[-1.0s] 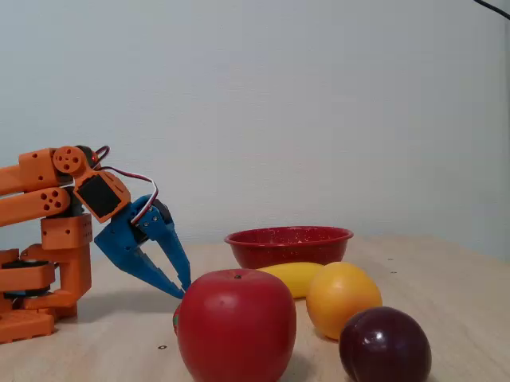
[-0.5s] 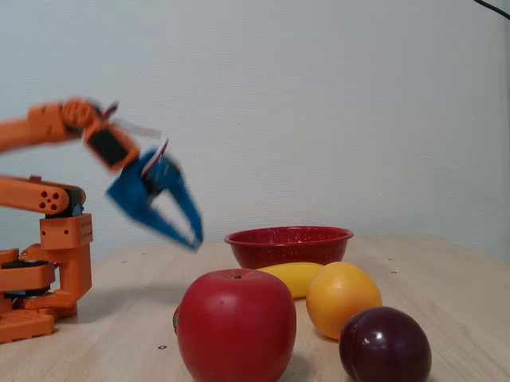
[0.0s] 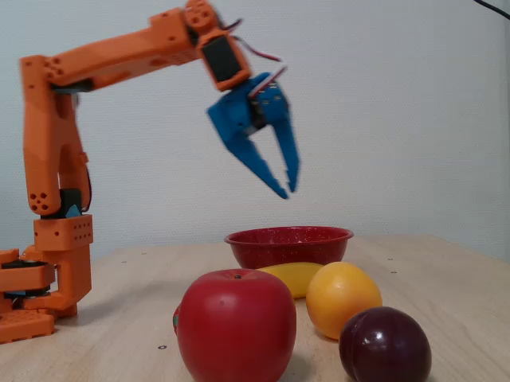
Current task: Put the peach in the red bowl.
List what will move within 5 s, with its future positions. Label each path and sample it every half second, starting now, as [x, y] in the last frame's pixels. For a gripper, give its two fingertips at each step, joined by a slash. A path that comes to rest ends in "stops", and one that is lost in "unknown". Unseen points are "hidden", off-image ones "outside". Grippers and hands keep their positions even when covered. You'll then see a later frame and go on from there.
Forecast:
yellow-orange peach: [343, 301] [343, 301] [345, 301] [353, 300] [363, 299] [354, 301] [355, 301] [351, 278] [342, 161] [316, 129] [275, 211]
blue robot gripper: [286, 198]/[292, 192] [304, 257]/[394, 224] [302, 308]/[399, 288] [316, 330]/[412, 306] [325, 323]/[420, 296] [317, 320]/[414, 298] [319, 324]/[414, 301] [319, 308]/[407, 285] [321, 194]/[386, 150] [298, 158]/[350, 115] [252, 223]/[307, 205]

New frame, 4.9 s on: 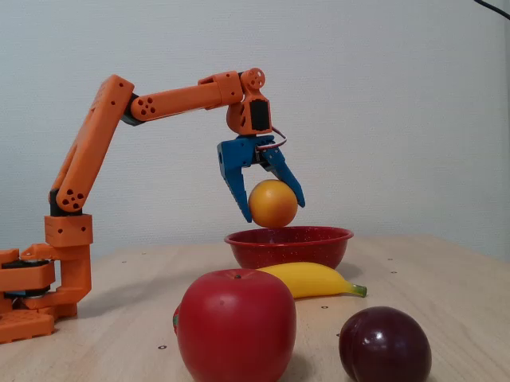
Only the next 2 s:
yellow-orange peach: [273, 205] [287, 239] [271, 248] [268, 248] [265, 248]
blue robot gripper: [249, 222]/[304, 207] [261, 224]/[320, 197] [275, 161]/[280, 155] [209, 248]/[215, 242] [189, 288]/[195, 282]

